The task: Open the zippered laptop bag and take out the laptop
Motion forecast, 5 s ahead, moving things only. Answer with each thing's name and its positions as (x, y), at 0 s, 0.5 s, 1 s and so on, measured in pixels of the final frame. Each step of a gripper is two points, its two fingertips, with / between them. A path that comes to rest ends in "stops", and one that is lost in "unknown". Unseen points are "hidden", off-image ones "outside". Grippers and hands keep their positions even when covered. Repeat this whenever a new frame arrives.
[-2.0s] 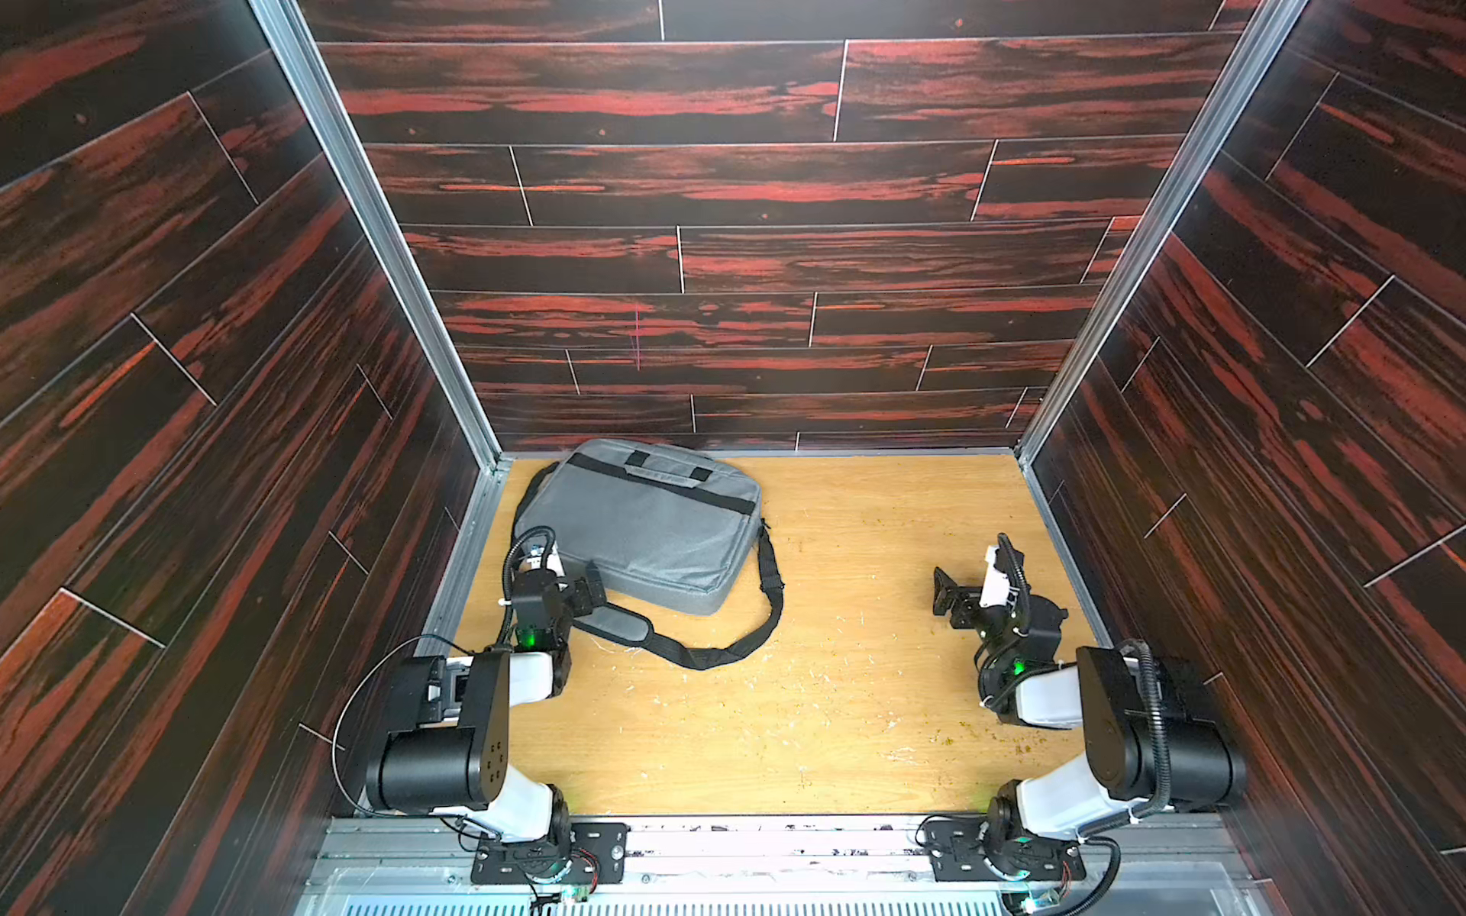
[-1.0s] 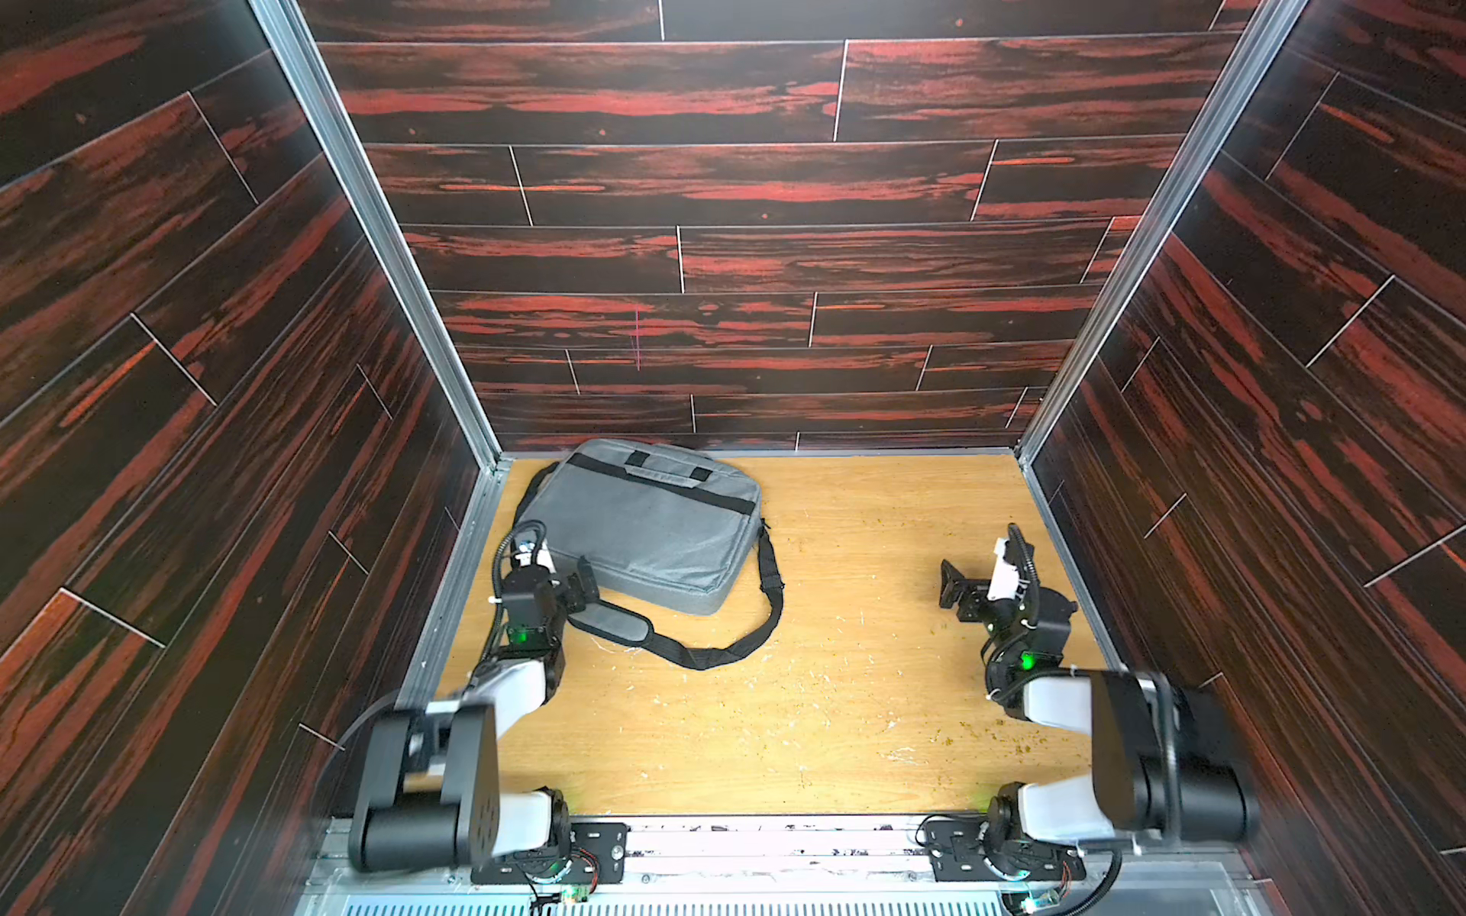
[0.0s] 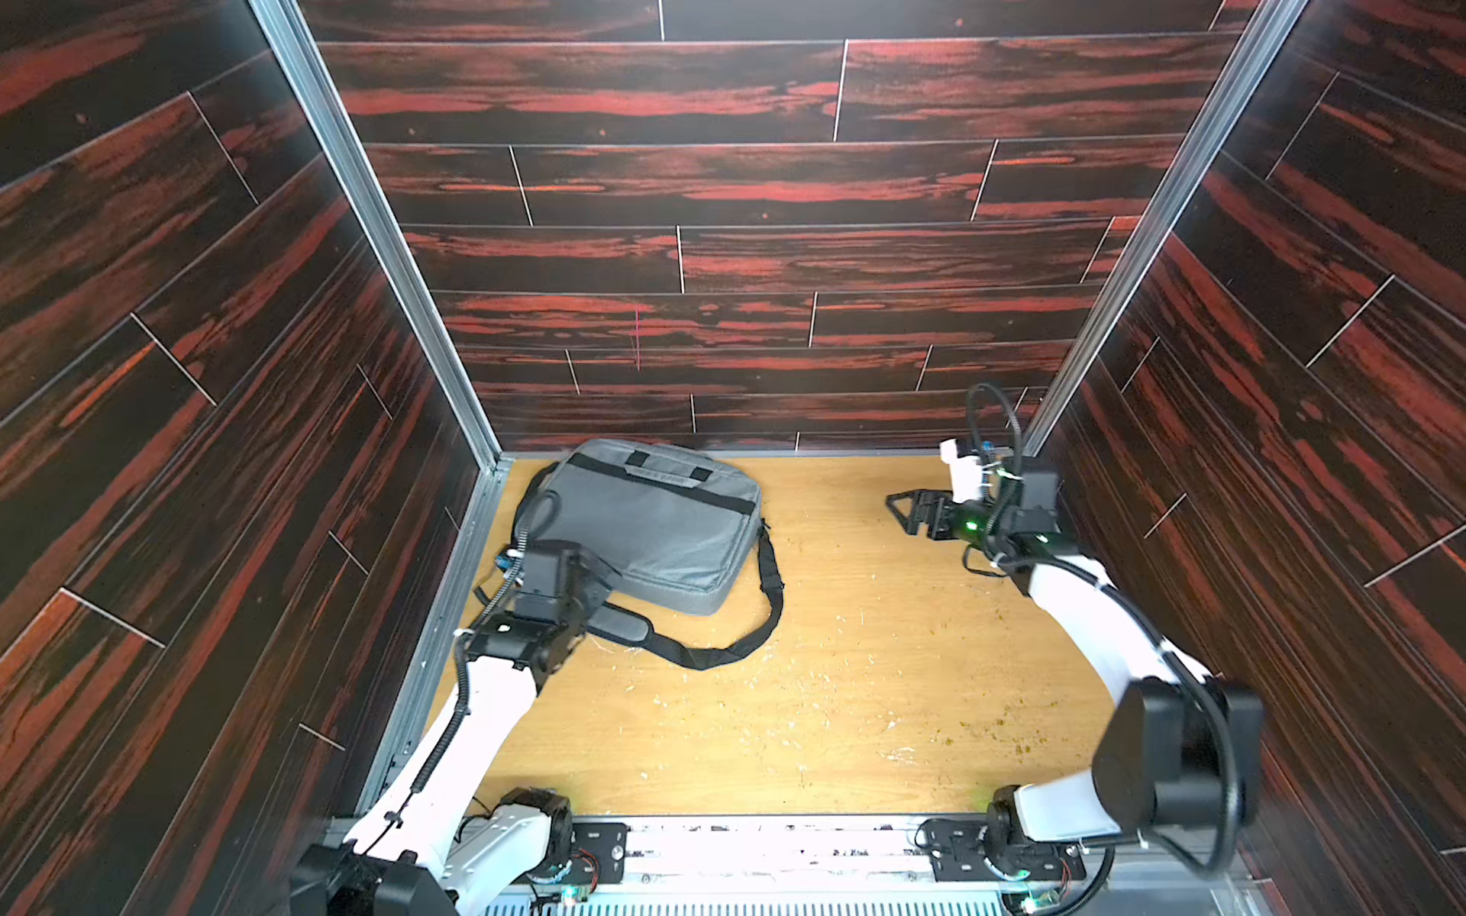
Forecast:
gray laptop bag: (641, 524) (641, 524) (641, 524) (639, 524) (644, 527) (660, 554) (662, 556) (662, 556) (671, 563) (694, 563) (696, 558)
robot's left gripper: (569, 611)/(606, 565) (634, 616)/(660, 569) (676, 610)/(696, 570) (697, 595)/(703, 581) (695, 600)/(697, 595) (677, 647)/(679, 643) (674, 654)/(677, 650) (673, 654)/(676, 651) (647, 653)/(650, 651) (609, 636)/(613, 634) (600, 615)/(603, 613)
robot's right gripper: (887, 500)/(926, 499) (812, 492)/(843, 494) (780, 493)/(808, 495) (775, 501)/(803, 503) (777, 506)/(806, 509) (769, 509)/(796, 511) (760, 523)/(785, 522) (762, 531)/(773, 530) (775, 558)/(777, 558) (778, 603)/(779, 603) (766, 609)/(768, 610)

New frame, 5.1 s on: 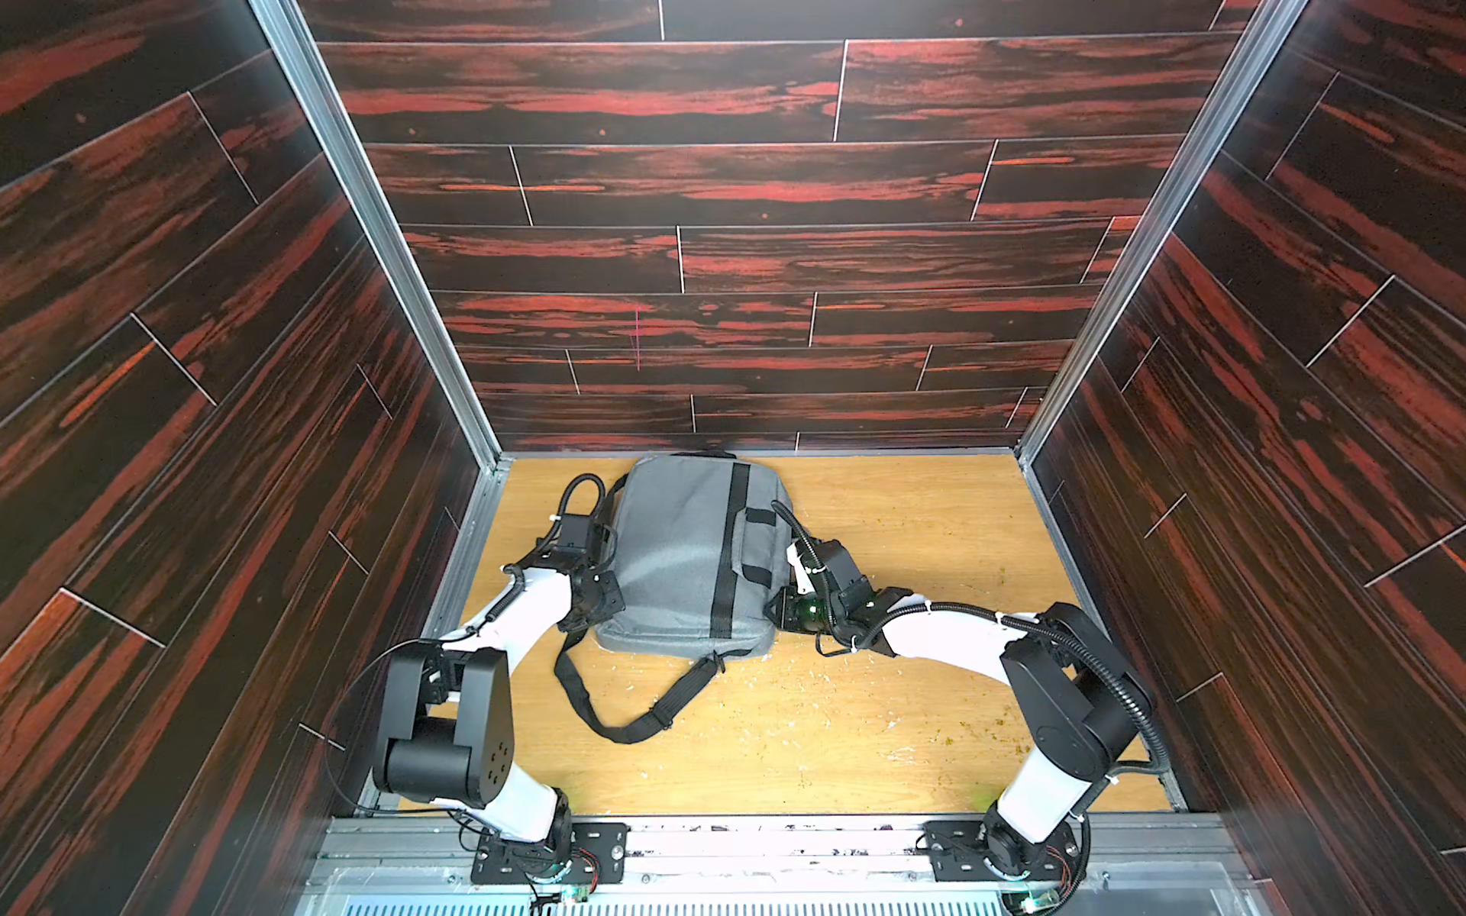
robot's right gripper: (764, 610)/(775, 612) (761, 629)/(786, 622) (732, 689)/(753, 674) (722, 669)/(737, 658) (726, 661)/(734, 656) (735, 659)/(736, 659) (764, 656)/(765, 656) (776, 648)/(782, 645) (775, 591)/(800, 583) (770, 572)/(790, 574) (775, 579)/(776, 579)

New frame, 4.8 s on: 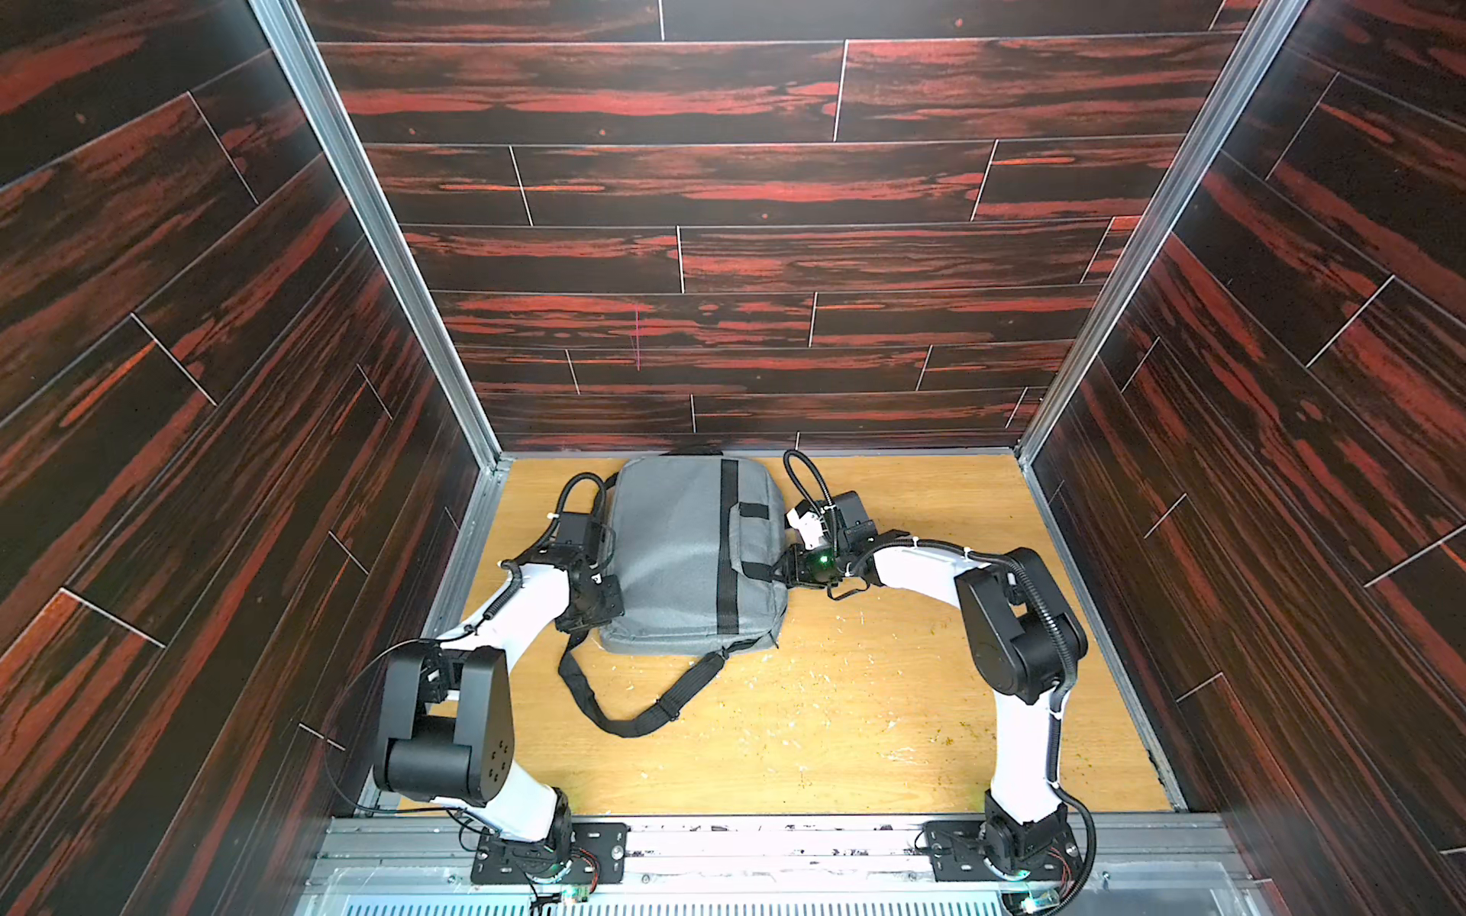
gray laptop bag: (694, 554) (706, 561) (742, 568) (758, 575) stops
robot's left gripper: (602, 617)/(605, 616) (603, 600)/(607, 600) (634, 548)/(637, 548) (670, 515)/(673, 516) (666, 506)/(690, 512) (641, 496)/(680, 504) (601, 557)/(646, 552) (618, 634)/(651, 605) (642, 631)/(653, 616) (650, 624)/(651, 623) (655, 615)/(656, 614)
robot's right gripper: (769, 574)/(781, 575) (783, 598)/(784, 598) (765, 635)/(766, 635) (725, 644)/(726, 645) (707, 644)/(717, 653) (708, 637)/(730, 653) (723, 621)/(755, 628) (744, 634)/(779, 631) (743, 644)/(778, 640) (732, 646)/(766, 644) (677, 665)/(705, 670)

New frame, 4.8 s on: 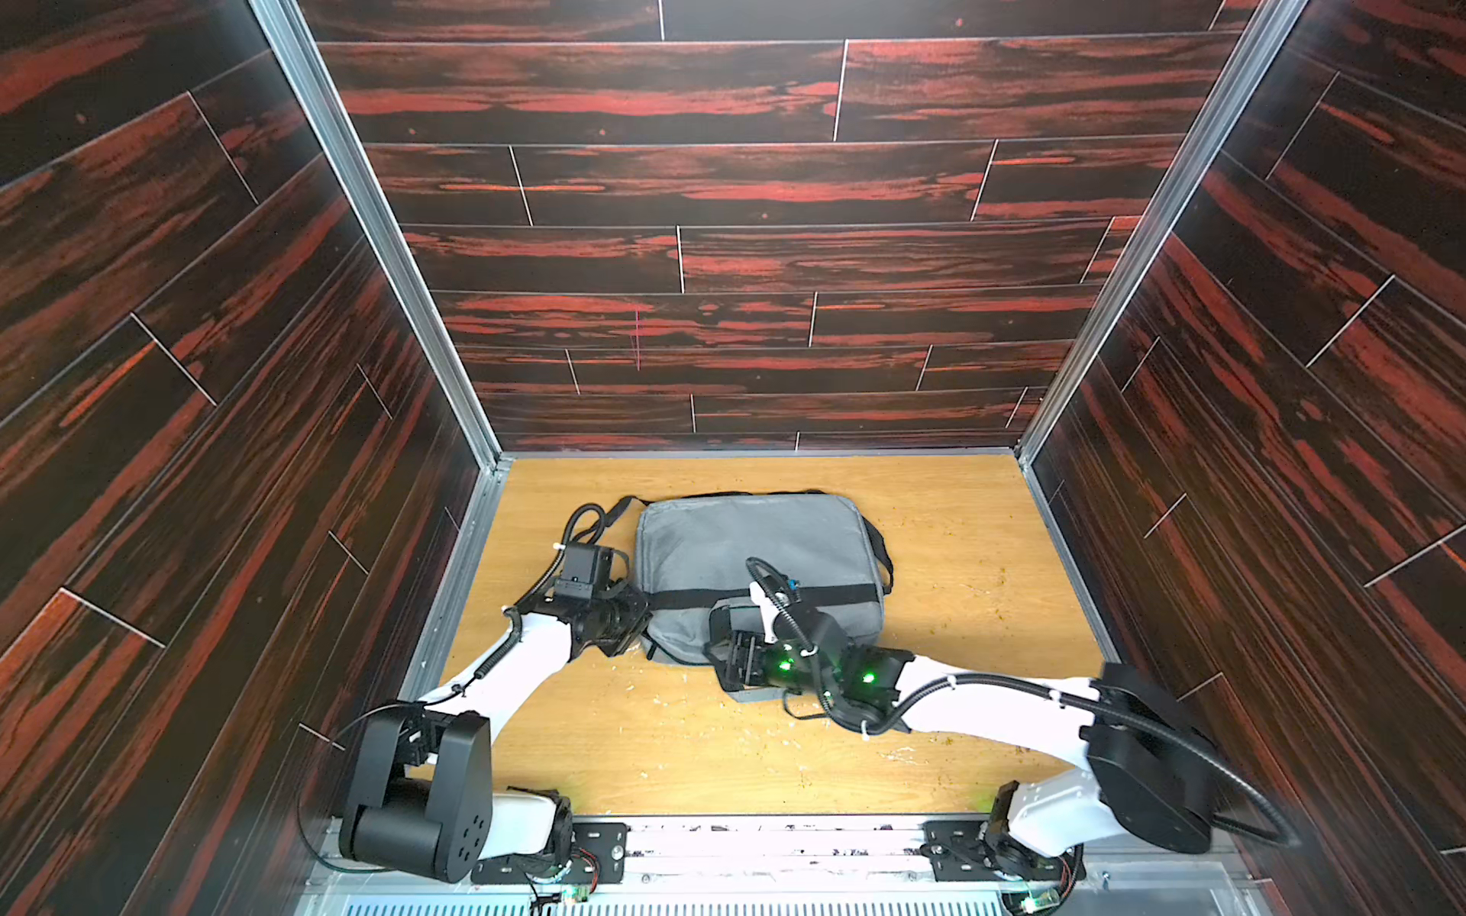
robot's right gripper: (703, 651)/(733, 654) (658, 682)/(686, 688) (647, 667)/(673, 672) (653, 657)/(678, 663) (659, 650)/(675, 656) (669, 657)/(674, 659) (681, 668)/(689, 671) (686, 670)/(690, 671) (677, 666)/(688, 667) (663, 650)/(679, 651) (658, 649)/(668, 650)

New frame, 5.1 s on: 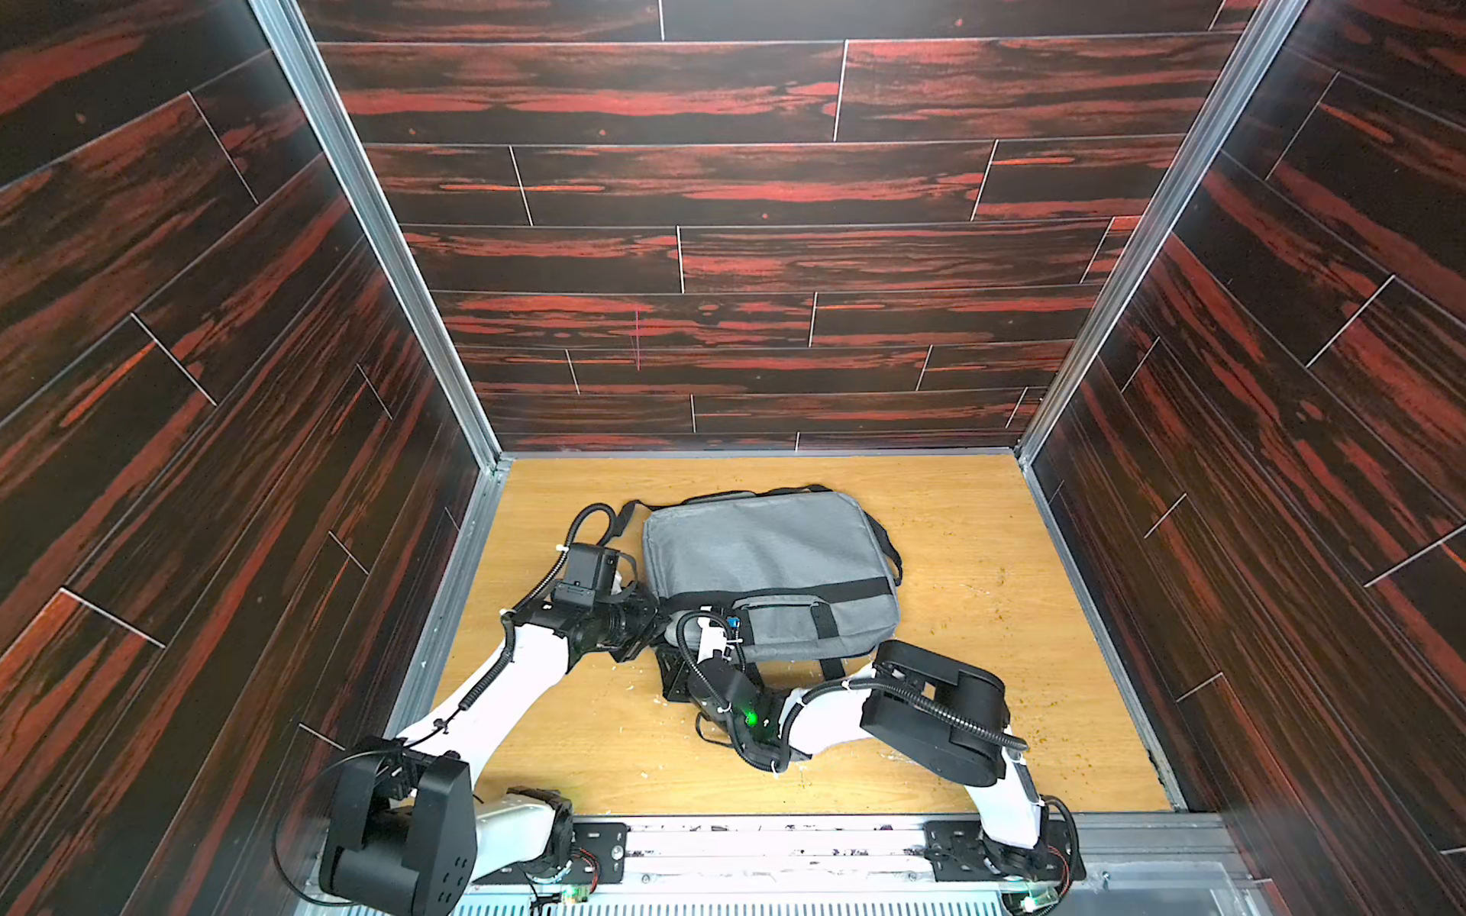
gray laptop bag: (767, 577) (767, 577) (767, 578) (767, 580) (765, 584) (765, 586) (765, 588) (763, 590) (763, 591) (749, 596) (719, 601)
robot's left gripper: (670, 622)/(671, 621) (670, 625)/(671, 624) (670, 630)/(670, 629) (669, 629)/(670, 628) (664, 631)/(665, 630) (660, 632)/(661, 631) (659, 632)/(660, 631) (657, 631)/(658, 631) (657, 632)/(658, 631) (656, 641)/(657, 641) (657, 671)/(657, 670)
robot's right gripper: (659, 649)/(668, 650) (667, 653)/(668, 653) (683, 664)/(684, 664) (713, 672)/(715, 672) (770, 678)/(771, 678) (837, 663)/(839, 664) (874, 650)/(876, 650) (861, 644)/(882, 646) (856, 649)/(887, 667) (842, 642)/(854, 656) (824, 601)/(827, 604)

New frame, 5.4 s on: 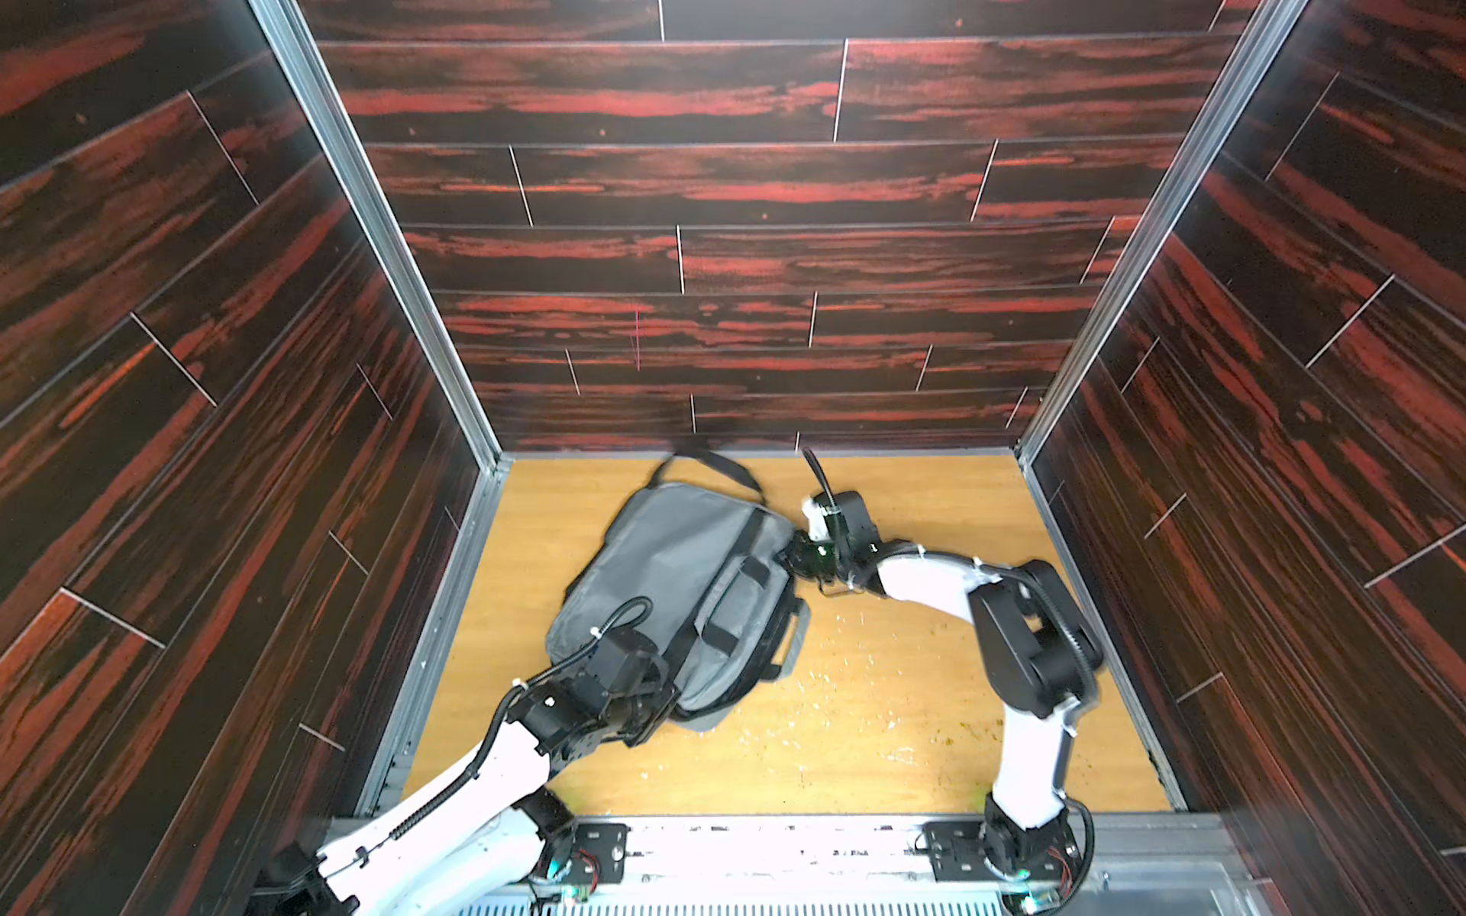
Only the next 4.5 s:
robot's left gripper: (677, 696)/(678, 695) (699, 694)/(700, 693) (681, 706)/(693, 689) (654, 702)/(691, 662) (677, 625)/(727, 620) (708, 606)/(752, 614) (713, 599)/(736, 606) (724, 594)/(726, 594) (711, 569)/(713, 569) (708, 563)/(711, 563)
robot's right gripper: (774, 556)/(777, 557) (730, 531)/(735, 533) (724, 537)/(739, 541) (739, 521)/(763, 525) (798, 548)/(829, 550) (846, 621)/(880, 626) (851, 633)/(886, 640) (836, 629)/(866, 638) (774, 606)/(791, 623) (709, 598)/(725, 617)

